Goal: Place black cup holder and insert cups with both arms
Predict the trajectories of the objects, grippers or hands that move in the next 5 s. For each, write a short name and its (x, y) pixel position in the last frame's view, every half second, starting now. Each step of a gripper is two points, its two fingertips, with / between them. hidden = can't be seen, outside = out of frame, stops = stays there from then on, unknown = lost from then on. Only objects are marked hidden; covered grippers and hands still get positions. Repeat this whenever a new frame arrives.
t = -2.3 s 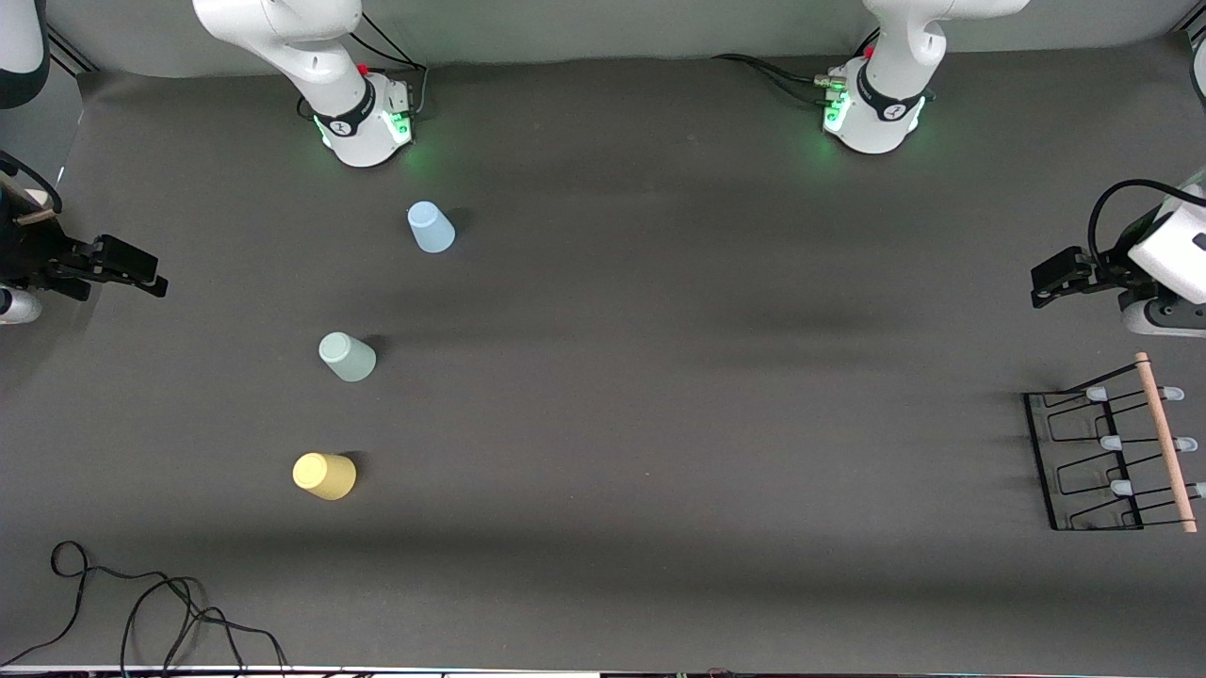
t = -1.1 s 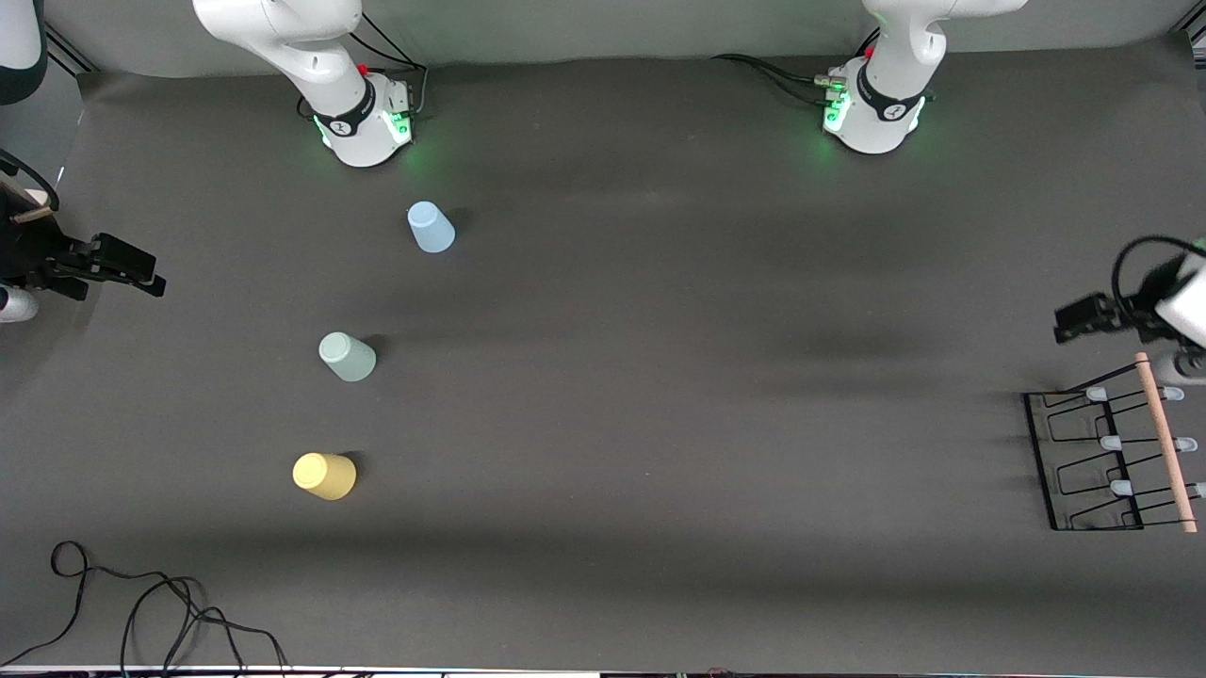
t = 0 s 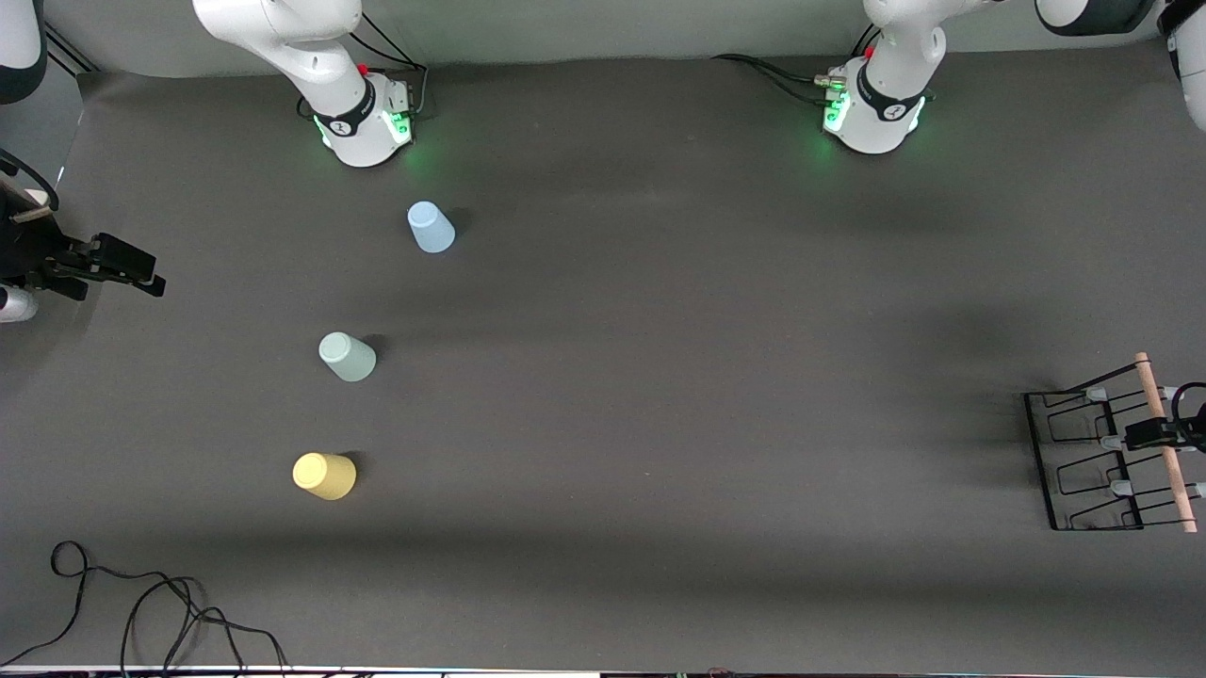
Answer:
black wire cup holder with wooden handle: (1112, 452) (1113, 451) (1102, 436) (1022, 404) (883, 375) (747, 358) (681, 348) (628, 338) (613, 338) stops
robot's left gripper: (1132, 443)/(1198, 444) (1143, 442)/(1157, 443) (1142, 431)/(1154, 432) (1082, 398)/(1094, 399) (892, 356)/(903, 355) (742, 331)/(752, 330) (650, 319)/(659, 319) (617, 309)/(626, 309) (599, 315)/(608, 316) (568, 317)/(616, 319) (658, 348)/(722, 343)
robot's right gripper: (89, 293)/(160, 290) (89, 293)/(160, 290) (89, 293)/(160, 290) (84, 293)/(155, 291) (82, 293)/(154, 291) (90, 284)/(158, 289) (92, 283)/(160, 289) (119, 280)/(187, 283) (184, 240)/(249, 235) (180, 242)/(245, 236) (231, 319)/(290, 314)

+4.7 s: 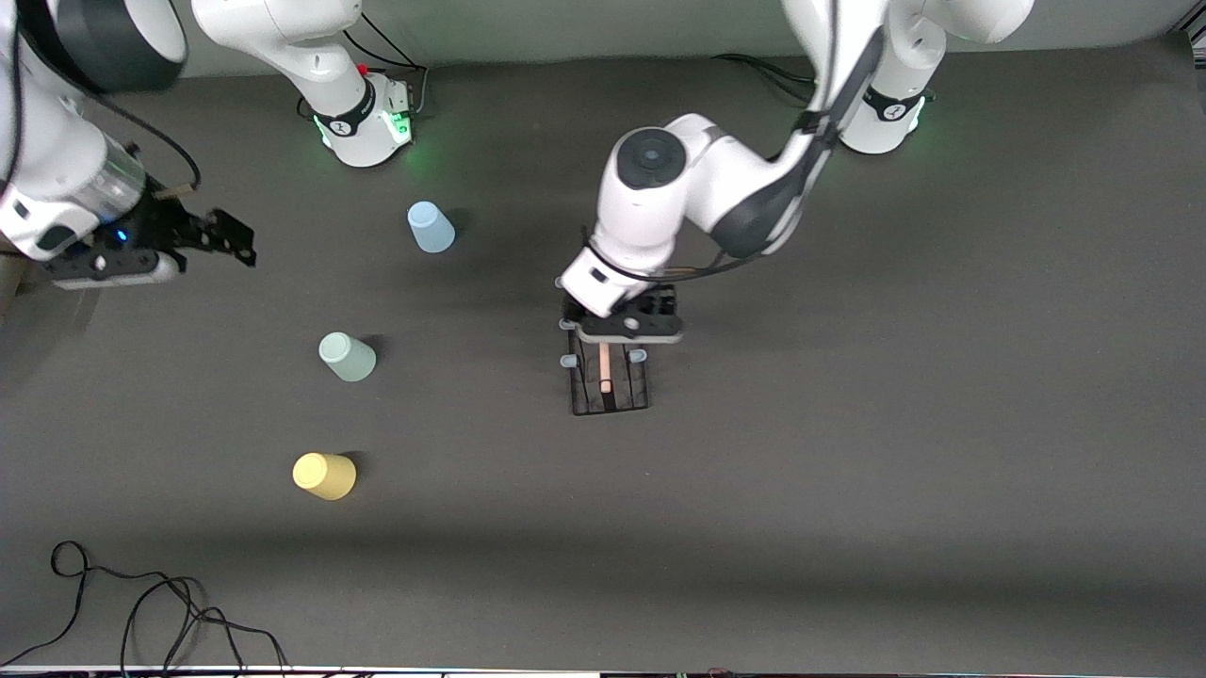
pale green cup: (347, 356) (347, 356) (347, 356) (347, 356) (336, 360) (286, 322) (354, 289) (513, 266) (548, 270) (563, 284) (566, 291)
robot's left gripper: (588, 331)/(647, 330) (738, 357)/(805, 350) (895, 369)/(965, 354) (1019, 336)/(1097, 330) (1066, 250)/(1150, 252) (1048, 244)/(1133, 244) (1050, 261)/(1132, 260) (1062, 267)/(1146, 265) stops
robot's right gripper: (189, 270)/(253, 264) (268, 341)/(323, 336) (305, 356)/(355, 352) (313, 352)/(359, 348) (310, 351)/(343, 349) (229, 309)/(270, 311) (338, 262)/(378, 275) (495, 240)/(520, 270) (534, 245)/(556, 276) (549, 261)/(569, 289) (557, 276)/(576, 302)

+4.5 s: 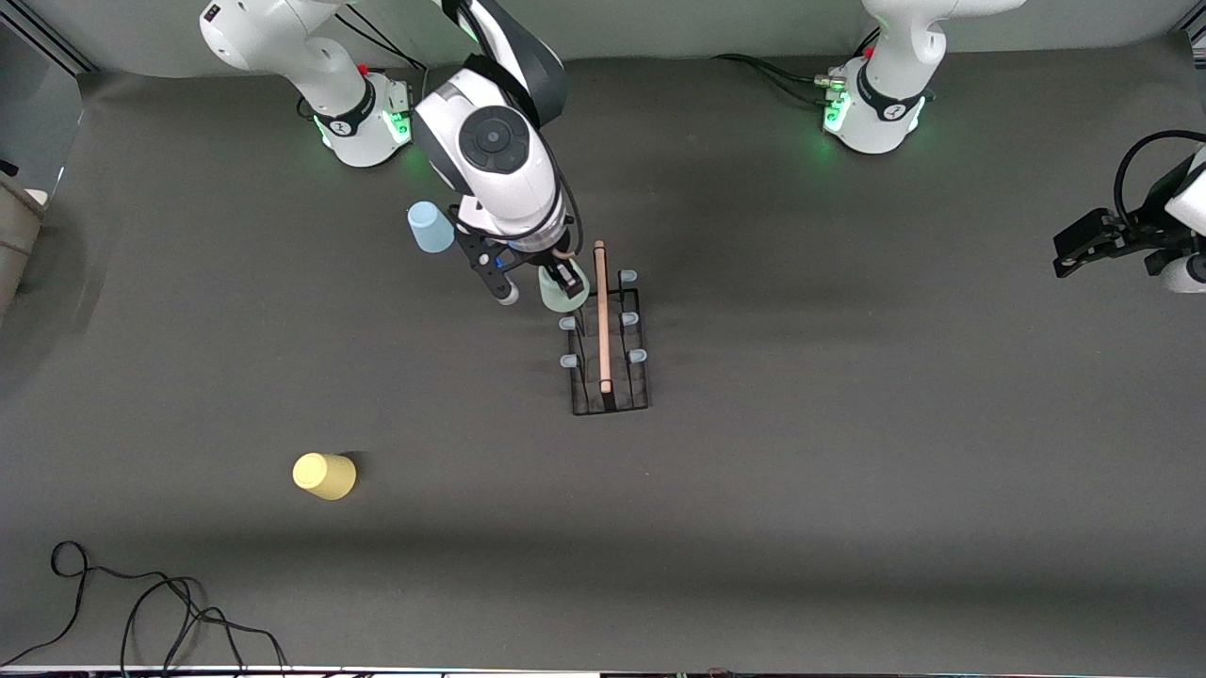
yellow cup: (324, 475) (324, 475) (324, 475) (324, 475) (324, 475) (324, 475) (324, 474) (311, 440) (297, 406) (287, 373) (424, 357)
robot's right gripper: (548, 261)/(568, 289) (557, 275)/(576, 302) (537, 264)/(566, 309) (435, 266)/(483, 307) (226, 359)/(294, 369) (214, 443)/(275, 439) (284, 476)/(335, 472) (300, 480)/(338, 478) (268, 462)/(307, 459) (257, 374)/(301, 380) (426, 325)/(459, 353)

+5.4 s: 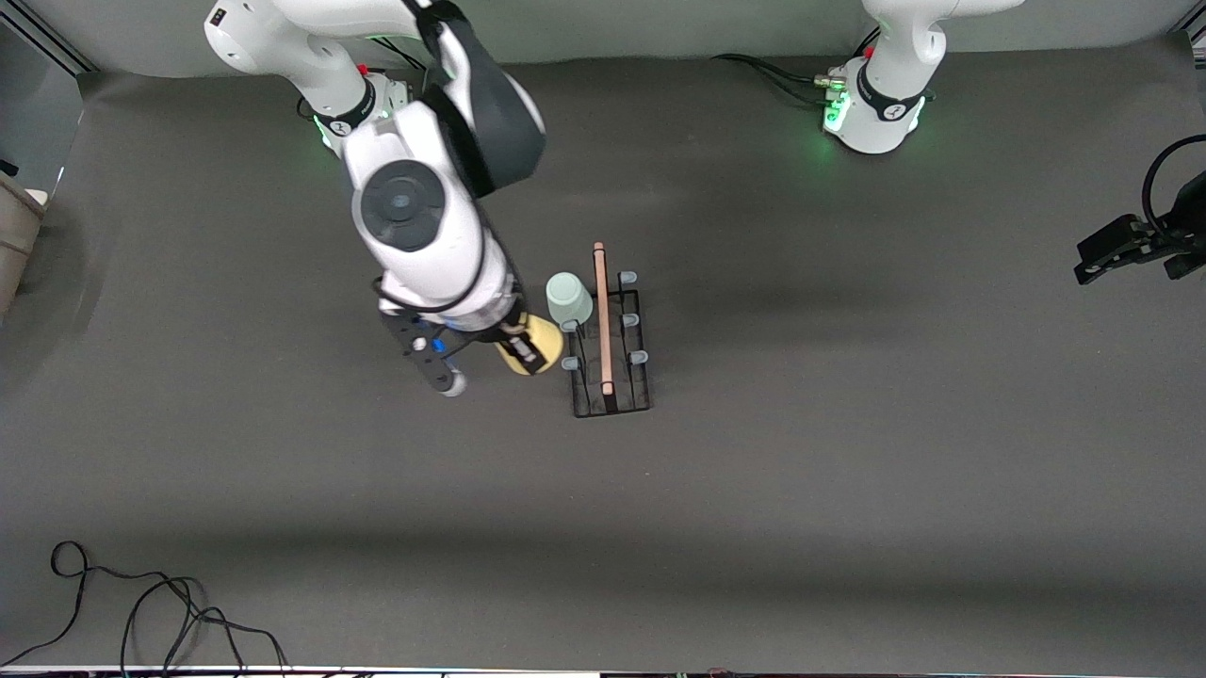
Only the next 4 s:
yellow cup: (530, 345) (548, 356) (566, 368) (571, 375) (577, 377) stops
robot's left gripper: (1082, 276)/(1166, 271) (1080, 283)/(1164, 279) (1072, 277)/(1153, 272) (1022, 250)/(1104, 249) (1022, 259)/(1103, 255) (1064, 258)/(1147, 250) (1071, 251)/(1157, 243) (1074, 261)/(1159, 252) (1063, 265)/(1146, 257)
robot's right gripper: (506, 328)/(534, 361) (555, 342)/(580, 373) (549, 353)/(574, 384) (546, 363)/(570, 393) (555, 365)/(579, 394) (554, 363)/(586, 401) (495, 313)/(539, 356) (320, 278)/(388, 297) (138, 294)/(209, 294)

